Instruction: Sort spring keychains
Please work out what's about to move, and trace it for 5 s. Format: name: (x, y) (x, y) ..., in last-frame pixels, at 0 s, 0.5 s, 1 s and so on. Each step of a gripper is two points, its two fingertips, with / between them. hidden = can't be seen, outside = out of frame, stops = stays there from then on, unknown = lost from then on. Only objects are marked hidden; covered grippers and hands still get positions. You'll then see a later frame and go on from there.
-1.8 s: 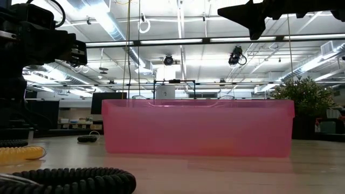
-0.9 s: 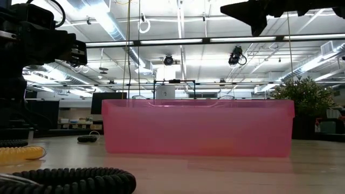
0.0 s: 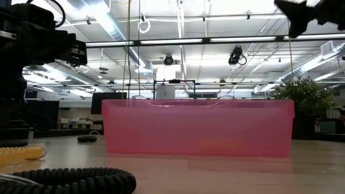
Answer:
robot's left gripper: (74, 35)/(67, 33) (74, 35)/(67, 33) (74, 35)/(67, 33) (74, 35)/(67, 33) (73, 35)/(66, 33) (74, 32)/(67, 30) outside outside outside outside (127, 37)/(116, 26)
robot's right gripper: outside/(274, 0) outside/(269, 15) (293, 4)/(281, 19) (292, 20)/(282, 33) (289, 54)/(280, 60) stops

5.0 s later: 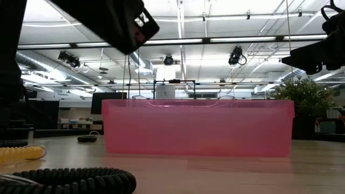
black spring keychain: (64, 182) (64, 182) (64, 182) (64, 182) (67, 182) (74, 178) (177, 76) (231, 25) (215, 56) (206, 78) (201, 86)
robot's left gripper: (127, 37)/(116, 26) (133, 6)/outside (121, 55)/(97, 12) (110, 114)/(44, 61) outside outside (202, 32)/(202, 31) (227, 7)/(227, 7) (208, 50)/(208, 50) (205, 67)/(205, 67) (199, 79)/(199, 79)

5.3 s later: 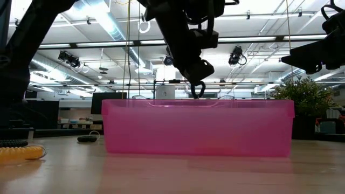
robot's left gripper: (196, 82)/(196, 82) (197, 83)/(198, 84) (203, 78)/(207, 82) (201, 77)/(208, 83) (200, 74)/(208, 79) (193, 50)/(201, 53) (174, 26)/(181, 22) (104, 15)/outside outside outside outside

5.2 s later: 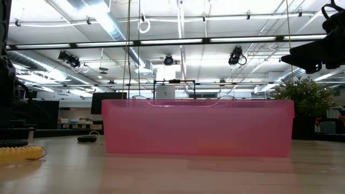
black spring keychain: hidden hidden hidden hidden (76, 45) (112, 46) (143, 52) (135, 42) hidden hidden hidden
robot's left gripper: outside outside outside outside (26, 51)/(26, 51) (116, 36)/(116, 36) (141, 44)/(142, 44) (155, 51)/(156, 51) (158, 58)/(158, 59) stops

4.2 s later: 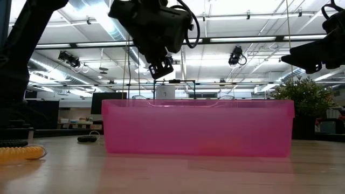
black spring keychain: hidden hidden hidden hidden (191, 79) (196, 50) (171, 60) (169, 69) hidden hidden hidden
robot's left gripper: (159, 58)/(159, 58) (159, 59)/(159, 59) (158, 61)/(159, 61) (163, 56)/(163, 56) (186, 70)/(186, 70) (191, 44)/(192, 44) (167, 55)/(167, 54) (165, 63)/(167, 63) (167, 65)/(175, 61) (167, 66)/(174, 63) (162, 61)/(168, 58)

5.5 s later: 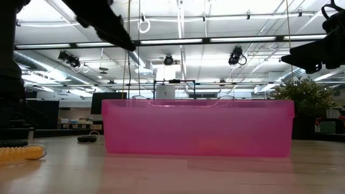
yellow spring keychain: (19, 154) (17, 153) (11, 156) (4, 160) hidden hidden hidden hidden hidden hidden (168, 2)
robot's left gripper: (136, 47)/(132, 37) (78, 99)/(56, 86) (37, 174)/(19, 183) outside outside outside outside outside outside outside outside

